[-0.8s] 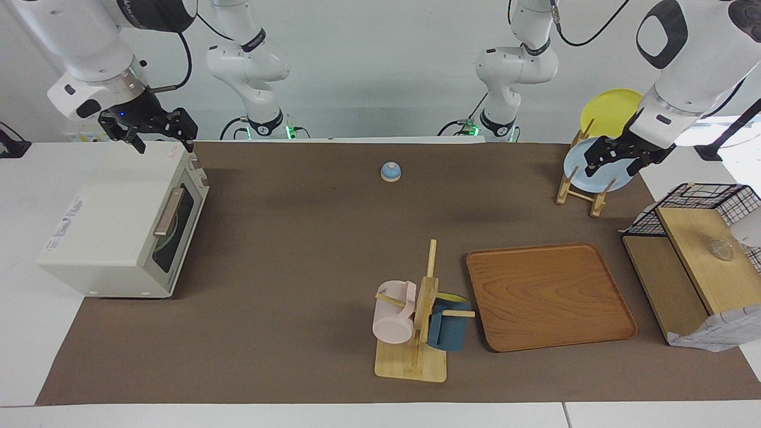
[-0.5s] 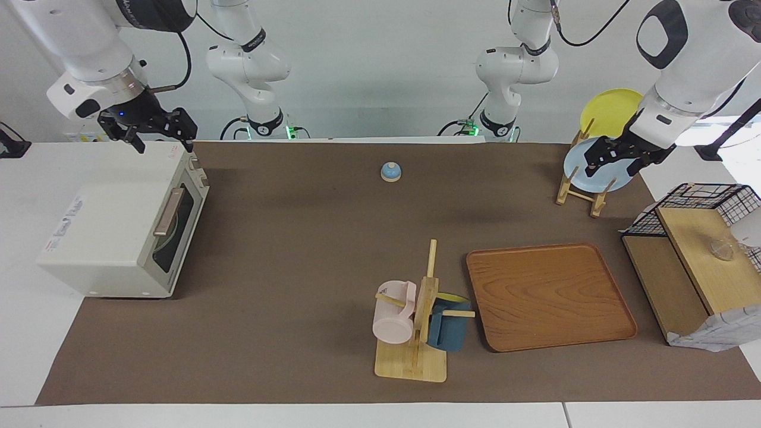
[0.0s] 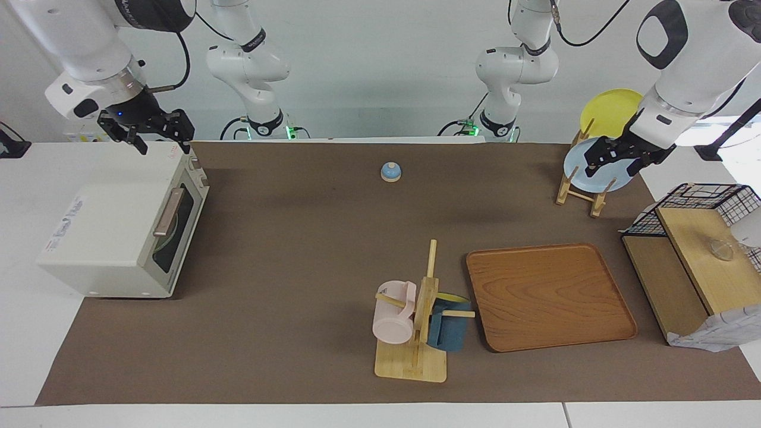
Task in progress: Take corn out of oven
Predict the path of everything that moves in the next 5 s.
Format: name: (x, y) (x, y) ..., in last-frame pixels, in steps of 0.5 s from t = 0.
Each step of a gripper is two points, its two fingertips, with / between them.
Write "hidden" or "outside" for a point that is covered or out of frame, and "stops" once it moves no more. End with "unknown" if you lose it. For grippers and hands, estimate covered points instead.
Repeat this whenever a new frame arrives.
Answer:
oven door with glass window: (176, 228) (176, 228) (176, 228) (177, 228) (199, 233) (212, 243) stops
pale green plate: hidden hidden hidden hidden (164, 232) (172, 233) (177, 233) (177, 233) (177, 233) (175, 234) (242, 228)
yellow corn cob: hidden hidden hidden hidden (165, 224) (182, 226) (184, 226) (184, 226) (184, 226) (178, 228) (231, 225)
robot's right gripper: (144, 151)/(187, 150) (152, 189)/(159, 189) (167, 211)/(167, 211) (172, 214)/(172, 214) (222, 239)/(222, 239) (251, 267)/(251, 267) (246, 245)/(266, 248) (210, 230)/(231, 234) (203, 231)/(222, 234) (205, 234)/(213, 235) (259, 227)/(261, 227)

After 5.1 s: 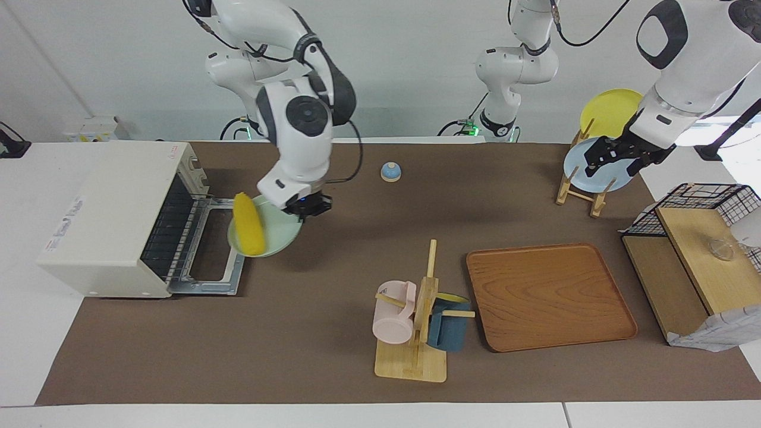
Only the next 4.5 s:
oven door with glass window: (215, 246) (215, 246) (215, 246) (215, 246) (215, 246) (215, 246) (211, 242) (183, 230) (176, 228) (176, 228)
pale green plate: (264, 226) (392, 232) (400, 243) stops
yellow corn cob: (249, 224) (378, 229) (391, 238) (406, 238) (410, 238) (413, 237) (521, 260) (563, 289) (579, 294) (574, 294)
robot's left gripper: (592, 173)/(632, 171) (593, 172)/(633, 170) (584, 184)/(621, 180) (475, 210)/(507, 203) (408, 243)/(436, 235) (410, 248)/(424, 243) (524, 272)/(540, 267) (557, 296)/(584, 292) (582, 215)/(620, 208) (601, 180)/(642, 176)
robot's right gripper: (302, 220)/(304, 220) (421, 232)/(422, 232) (422, 245)/(434, 248) (310, 247)/(330, 250) (262, 250)/(264, 250) (252, 249)/(253, 249) (245, 245)/(246, 245) (188, 218)/(189, 218) (170, 186)/(190, 183) (142, 139)/(188, 137)

